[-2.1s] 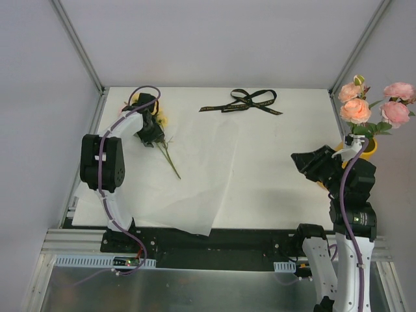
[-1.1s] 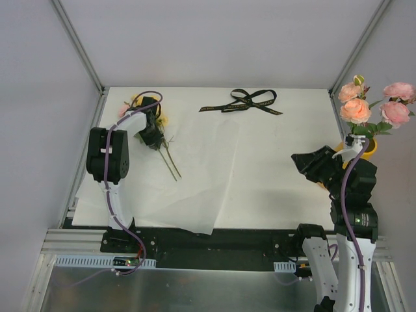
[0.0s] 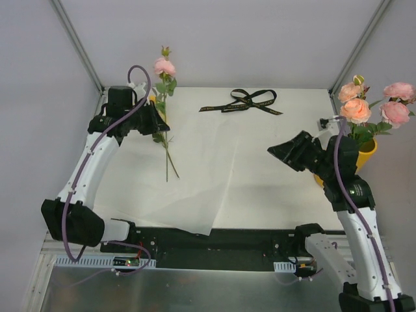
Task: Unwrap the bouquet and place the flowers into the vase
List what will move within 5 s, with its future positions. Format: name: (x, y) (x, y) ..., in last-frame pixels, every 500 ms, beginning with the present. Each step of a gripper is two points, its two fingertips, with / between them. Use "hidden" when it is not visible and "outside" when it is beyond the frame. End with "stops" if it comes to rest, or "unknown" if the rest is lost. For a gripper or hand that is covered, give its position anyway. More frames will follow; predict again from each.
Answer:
pink rose stem: (164, 99) (187, 112) (206, 122) (233, 109) (306, 77) (379, 62) (391, 57) (389, 59) (392, 70) (378, 87) (364, 105)
robot's left gripper: (169, 128)/(170, 128) (194, 157)/(195, 157) (196, 158)/(196, 159) (190, 155)/(200, 162) (182, 150)/(197, 158) (177, 148)/(194, 156) (176, 147)/(193, 155) (175, 147)/(193, 155) (175, 147)/(193, 155) (172, 145)/(191, 152) (166, 144)/(187, 150)
robot's right gripper: (269, 149)/(274, 153) (212, 145)/(222, 148) (198, 134)/(204, 137) (207, 128)/(207, 128) (286, 99)/(286, 99) (360, 89)/(360, 89) (383, 82)/(383, 82) (379, 84)/(379, 84) (381, 93)/(381, 93) (363, 119)/(367, 120) (365, 122)/(385, 132)

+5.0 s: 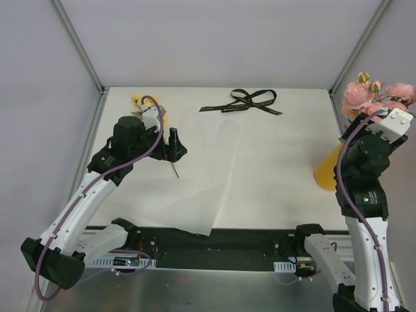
yellow rose stem: (155, 123) (155, 123) (155, 123) (159, 117) (165, 109) (170, 102) (190, 117) (207, 130) (210, 125) (241, 109) (315, 77)
robot's left gripper: (166, 144)/(187, 150) (155, 148)/(174, 147) (151, 133)/(164, 130) (156, 138)/(162, 136) (160, 135)/(161, 135) (170, 115)/(171, 115) (195, 143)/(196, 143) (201, 149)/(202, 149) (203, 149)/(203, 149) (197, 145)/(206, 152) (194, 145)/(205, 152)
robot's right gripper: (365, 123)/(385, 133) (332, 130)/(347, 136) (291, 140)/(301, 143) (294, 137)/(303, 139) (294, 137)/(303, 139) (282, 132)/(289, 136) (233, 142)/(240, 146) (203, 138)/(211, 141) (206, 135)/(206, 135) (225, 125)/(225, 125) (309, 112)/(309, 112)

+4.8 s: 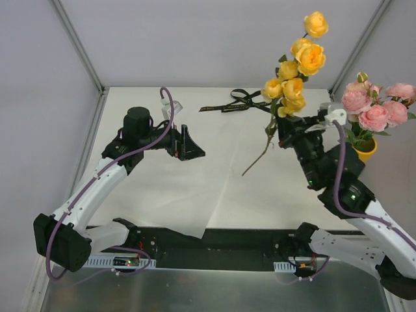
yellow rose stem: (291, 83) (350, 67) (359, 57) (388, 50) (398, 43) (403, 48) (399, 62) (395, 83) (392, 106) (392, 129) (391, 133)
robot's right gripper: (278, 112)/(278, 112) (347, 111)/(347, 111) (363, 97)/(363, 97) (391, 84)/(391, 84) (401, 72)/(401, 72) (414, 68)/(414, 68) (399, 89)/(399, 89) (393, 107)/(393, 107) (378, 126)/(382, 127) (365, 131)/(391, 143) (354, 116)/(377, 124)

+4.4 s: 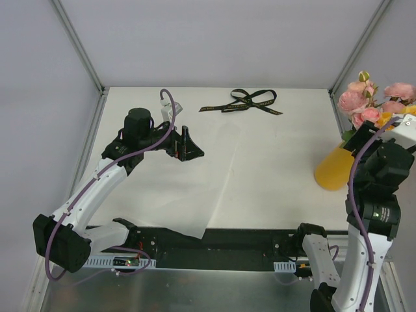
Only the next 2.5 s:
yellow rose stem: (392, 128) (391, 133) (389, 137) stops
robot's left gripper: (191, 144)/(204, 152) (191, 144)/(204, 152) (183, 138)/(198, 148) (172, 136)/(191, 146) stops
robot's right gripper: (363, 131)/(388, 142) (366, 119)/(390, 129) (292, 124)/(308, 134) (266, 147)/(282, 157) stops

